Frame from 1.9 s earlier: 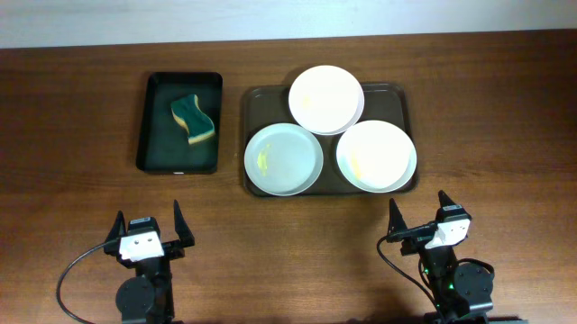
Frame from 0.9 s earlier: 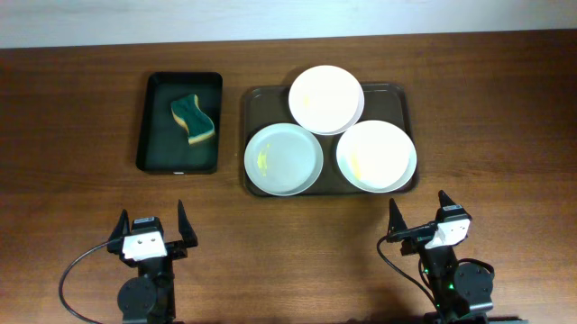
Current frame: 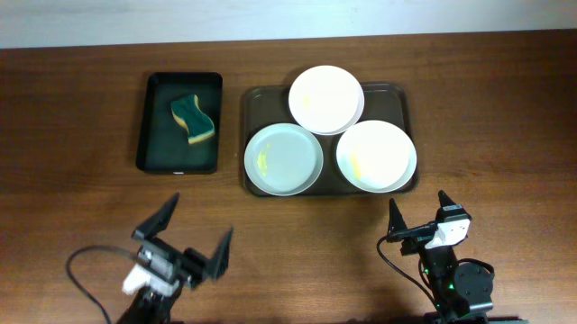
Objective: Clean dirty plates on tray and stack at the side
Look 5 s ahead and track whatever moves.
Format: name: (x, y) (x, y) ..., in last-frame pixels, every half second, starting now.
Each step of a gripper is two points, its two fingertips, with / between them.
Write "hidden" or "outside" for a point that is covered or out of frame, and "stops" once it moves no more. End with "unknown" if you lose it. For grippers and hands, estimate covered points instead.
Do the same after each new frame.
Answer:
robot's left gripper: (179, 195)/(230, 226) (174, 170)/(229, 208) (202, 120)/(253, 146) (207, 98)/(258, 111) (167, 94)/(211, 85) (180, 112)/(211, 100) (182, 125)/(208, 115) (194, 120)/(195, 120) (184, 123)/(189, 120) (186, 124)/(186, 124) (172, 90)/(173, 90)

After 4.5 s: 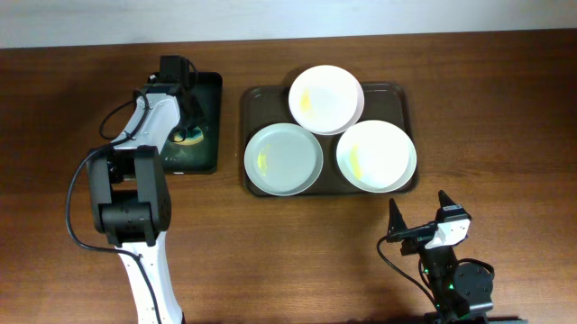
green and yellow sponge: (187, 124) (184, 117) (182, 109) (205, 122) (245, 147) (285, 173) (276, 163) stops
robot's left gripper: (186, 124)/(186, 123) (173, 92)/(173, 92) (179, 103)/(179, 103) (182, 106)/(182, 105) (274, 136)/(274, 136) (290, 165)/(290, 165) (280, 152)/(280, 152) stops
robot's right gripper: (392, 200)/(438, 192) (392, 200)/(438, 192) (392, 200)/(438, 192) (392, 200)/(438, 192) (392, 200)/(438, 192) (392, 198)/(438, 190) (389, 200)/(434, 182) (377, 139)/(395, 134) (333, 133)/(352, 130) (321, 141)/(328, 140) (316, 153)/(324, 151)

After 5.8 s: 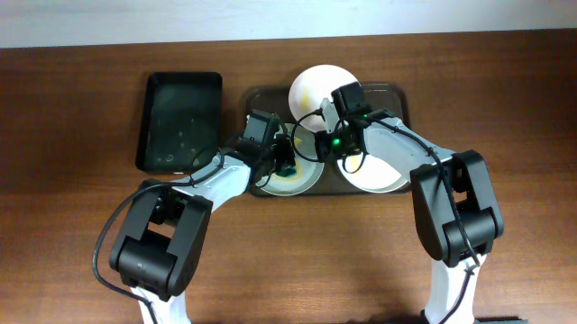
green and yellow sponge: (285, 162) (280, 161) (274, 161) (275, 161) (272, 163) (266, 152) (285, 154) (274, 156) (271, 154) (273, 153) (250, 148)
robot's left gripper: (290, 154)/(291, 154) (275, 155)/(285, 153) (268, 157)/(283, 153) (269, 152)/(283, 150) (272, 155)/(272, 155) (264, 142)/(264, 142) (290, 148)/(290, 148) (255, 148)/(255, 148) (277, 135)/(277, 135) (265, 147)/(265, 147) (235, 131)/(235, 131)

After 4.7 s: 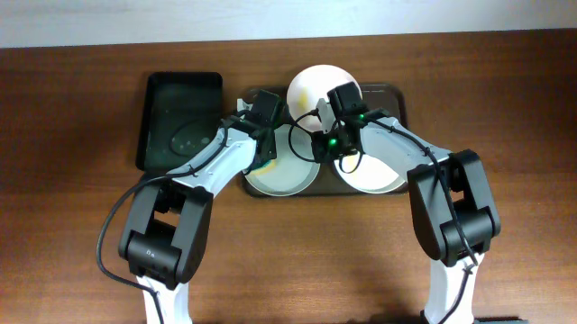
green and yellow sponge: (263, 155) (238, 141) (218, 145) (212, 148) (211, 148) (211, 149) (212, 149) (214, 149) (216, 149) stops
light blue plate: (281, 159) (295, 143) (293, 106) (301, 94) (304, 112) (412, 100) (476, 95) (471, 104) (466, 113) stops
robot's left gripper: (250, 149)/(250, 149) (226, 119)/(226, 119) (208, 130)/(208, 130) (200, 134)/(200, 134) (201, 134)/(201, 134) (201, 136)/(201, 136) (201, 136)/(201, 136) (203, 132)/(203, 132) (210, 136)/(210, 136) stops
robot's right gripper: (317, 153)/(317, 153) (330, 133)/(330, 133) (328, 81)/(328, 81) (320, 72)/(320, 72) (335, 82)/(336, 82) (466, 83)/(466, 83) (502, 122)/(504, 123) (440, 87)/(458, 95) (346, 94)/(370, 91) (357, 95)/(372, 94) (357, 103)/(363, 102)

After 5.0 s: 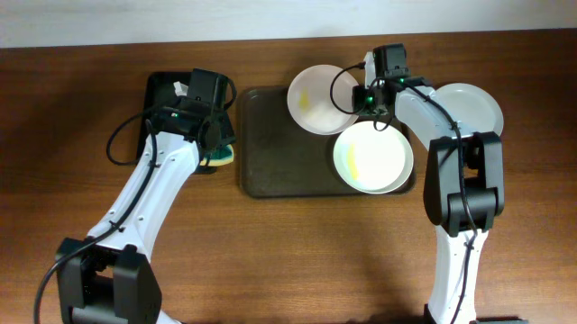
green and yellow sponge: (217, 148) (226, 137) (241, 141) (252, 140) (279, 145) (273, 148) (265, 144) (274, 143) (256, 136) (229, 129) (198, 145)
pale pink plate: (325, 100) (295, 121) (284, 141) (287, 143) (288, 143) (284, 143) (282, 142) (283, 142) (284, 135) (287, 124) (294, 95)
robot's left gripper: (211, 134)/(211, 134) (220, 125)/(220, 125) (239, 130)/(239, 130) (253, 130)/(253, 130) (284, 137)/(284, 137) (267, 142)/(267, 142) (249, 137)/(249, 137) (274, 133)/(274, 133) (243, 139)/(243, 139) (207, 115)/(207, 115) (189, 131)/(189, 131)
robot's right gripper: (356, 103)/(364, 102) (329, 114)/(329, 114) (312, 137)/(312, 137) (322, 135)/(323, 135) (321, 136)/(321, 136) (320, 138)/(321, 138) (316, 139)/(317, 139) (318, 138)/(318, 138) (315, 138)/(315, 138) (321, 109)/(321, 109) (313, 65)/(313, 65)

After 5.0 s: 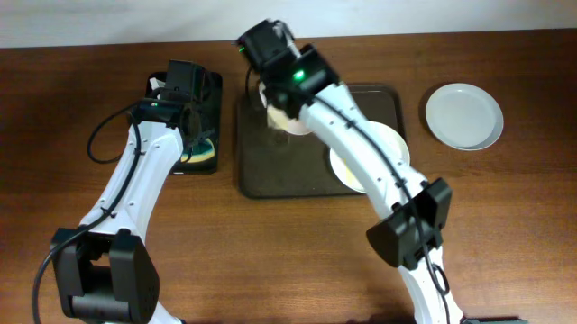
pale pink plate: (294, 95) (299, 75) (293, 86) (419, 71) (473, 108) (463, 115) stops
white plate: (370, 157) (370, 157) (370, 157) (370, 157) (370, 157) (370, 157) (370, 157) (370, 157) (370, 157) (363, 157) (354, 157)
robot's right gripper: (313, 65)/(313, 65) (316, 51)/(316, 50) (315, 64)/(316, 64) (464, 77)/(464, 77) (512, 120)/(515, 123) (466, 105)/(494, 119) (384, 127)/(405, 121) (385, 147)/(398, 141) (384, 132)/(399, 125) (386, 154)/(397, 149) (379, 158)/(391, 154)

